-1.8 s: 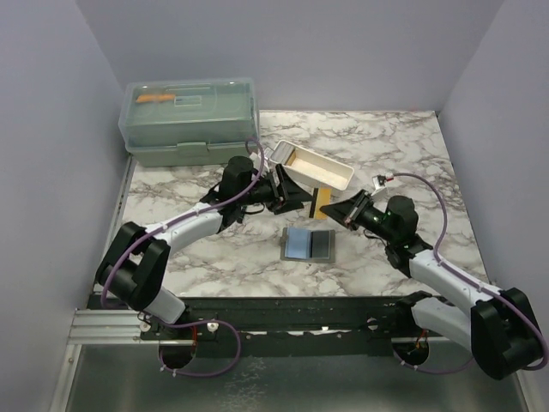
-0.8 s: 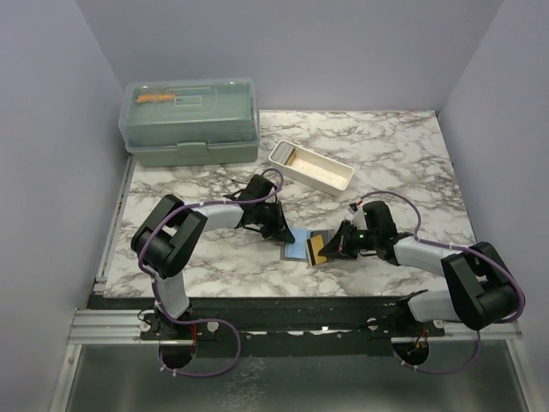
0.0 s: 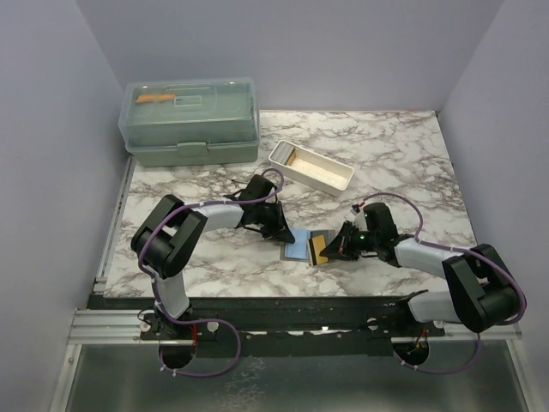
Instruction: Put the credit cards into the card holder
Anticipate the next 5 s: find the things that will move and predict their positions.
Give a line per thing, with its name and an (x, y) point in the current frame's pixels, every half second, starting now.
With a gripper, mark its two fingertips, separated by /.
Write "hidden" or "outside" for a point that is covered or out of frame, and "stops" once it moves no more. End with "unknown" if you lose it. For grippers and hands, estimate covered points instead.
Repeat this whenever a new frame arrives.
gold credit card: (317, 250) (315, 247) (313, 245) (313, 245) (314, 249) (313, 247) (312, 244) stops
robot's left gripper: (293, 239)/(293, 239) (293, 240)/(293, 240) (292, 238)/(292, 238) (292, 237)/(292, 237) (292, 237)/(292, 237) (292, 237)/(292, 237) (292, 237)/(292, 237) (292, 237)/(292, 237) (282, 233)/(288, 232) (281, 242)/(282, 241) (285, 244)/(285, 244)
robot's right gripper: (322, 253)/(322, 253) (318, 253)/(318, 253) (314, 251)/(314, 251) (314, 250)/(314, 250) (317, 255)/(317, 255) (314, 253)/(314, 253) (312, 244)/(312, 244) (312, 244)/(312, 244) (310, 242)/(311, 243) (301, 240)/(307, 242) (302, 240)/(314, 243)

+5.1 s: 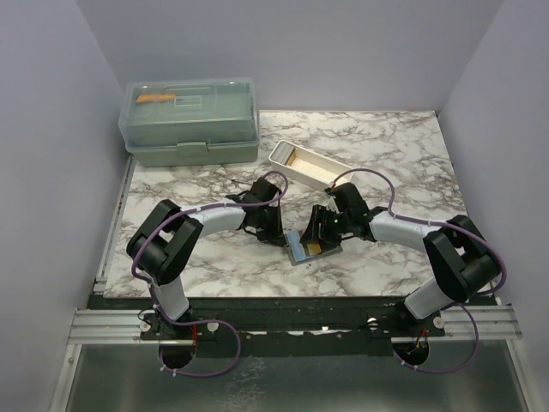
robot's left gripper: (285, 244)/(286, 244) (285, 242)/(286, 241) (286, 243)/(291, 243) (292, 246)/(294, 245) (287, 235)/(289, 235) (288, 235)/(290, 235) (286, 233)/(289, 232) (285, 238)/(288, 237) (281, 236)/(288, 235) (286, 235)/(293, 233) (292, 240)/(303, 237)
robot's right gripper: (302, 240)/(315, 243) (300, 245)/(319, 248) (305, 245)/(324, 248) (301, 240)/(317, 242) (295, 248)/(308, 248) (298, 241)/(311, 243) (295, 245)/(308, 246) (299, 248)/(314, 251) (302, 244)/(314, 246) (310, 247)/(311, 247) (310, 249)/(310, 249)

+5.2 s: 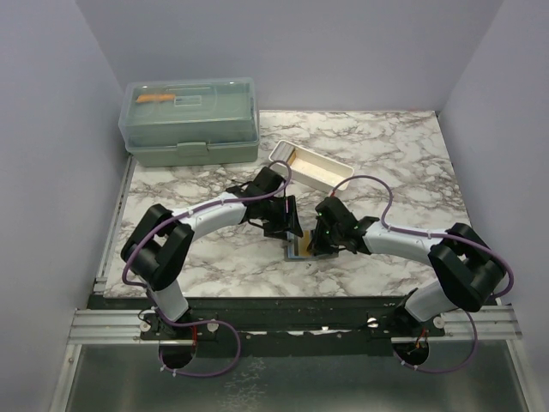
robot's left gripper: (288, 238)/(302, 235) (290, 240)/(299, 238) (290, 235)/(303, 234) (290, 230)/(304, 228) (289, 230)/(303, 229) (298, 233)/(310, 230) (292, 233)/(308, 229) (288, 234)/(302, 231) (290, 237)/(303, 235) (293, 237)/(303, 236) (307, 239)/(316, 237)

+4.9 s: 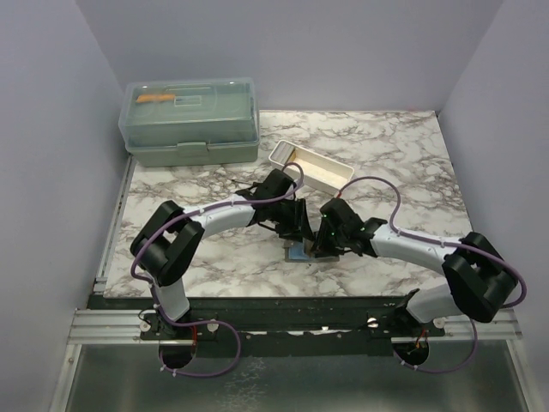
gold credit card: (310, 246) (316, 246) (321, 246) stops
gold credit card: (291, 157) (291, 157) (291, 157) hidden (291, 157) hidden hidden hidden hidden (294, 181) (299, 232)
robot's left gripper: (304, 239)/(313, 238) (321, 242)/(332, 240) (288, 213)/(304, 208) (280, 155)/(302, 155) (277, 152)/(296, 160) (274, 152)/(286, 159) (280, 154)/(282, 155) (283, 154)/(283, 154) (291, 144)/(291, 144) (293, 167)/(293, 167) (293, 238)/(293, 238)
robot's right gripper: (313, 249)/(316, 250) (341, 232)/(349, 235) (315, 240)/(318, 241) (320, 241)/(324, 242) stops

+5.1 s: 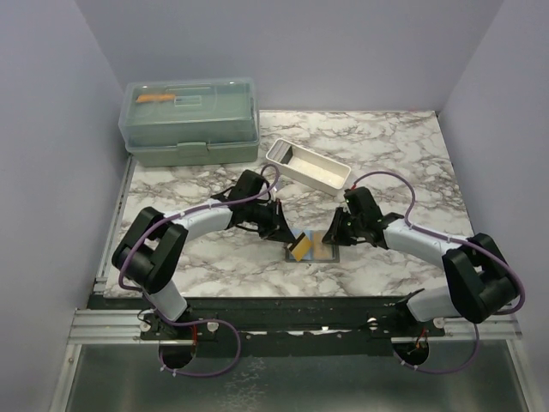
gold credit card: (300, 246) (301, 244) (302, 243) (303, 244) (305, 243) (306, 242) (309, 242) (314, 243) (316, 244) (319, 244) (324, 245)
robot's left gripper: (295, 240)/(295, 240) (298, 234)/(298, 234) (297, 241)/(297, 241) (298, 240)/(298, 240) (298, 241)/(298, 241) (298, 241)/(298, 241) (303, 240)/(303, 240) (307, 240)/(307, 240) (308, 242)/(308, 242) (308, 241)/(308, 241) (314, 243)/(314, 243)
robot's right gripper: (323, 240)/(325, 241) (323, 240)/(324, 241) (322, 240)/(324, 240) (322, 240)/(324, 241) (322, 240)/(323, 241) (322, 240)/(323, 241) (325, 242)/(329, 243) (327, 244)/(331, 245) (326, 245)/(331, 247) (329, 249)/(333, 251) (334, 252)/(341, 255)

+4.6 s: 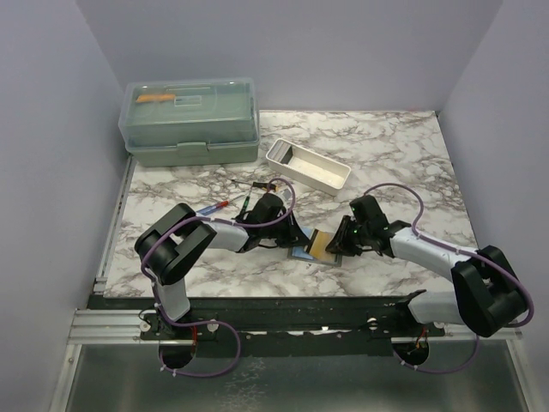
robot's left gripper: (309, 241)/(309, 241) (314, 243)/(314, 243) (320, 240)/(320, 240) (314, 243)/(321, 243) (309, 236)/(323, 234) (319, 235)/(330, 234) (304, 223)/(326, 220) (294, 145)/(319, 150) (276, 148)/(293, 158) (275, 150)/(281, 155) (279, 152)/(280, 153)
robot's right gripper: (328, 249)/(331, 251) (337, 256)/(344, 259) (334, 253)/(334, 253) (337, 250)/(340, 252) (337, 245)/(343, 248) (333, 239)/(338, 241) (344, 241)/(350, 243) (341, 239)/(347, 241) stops

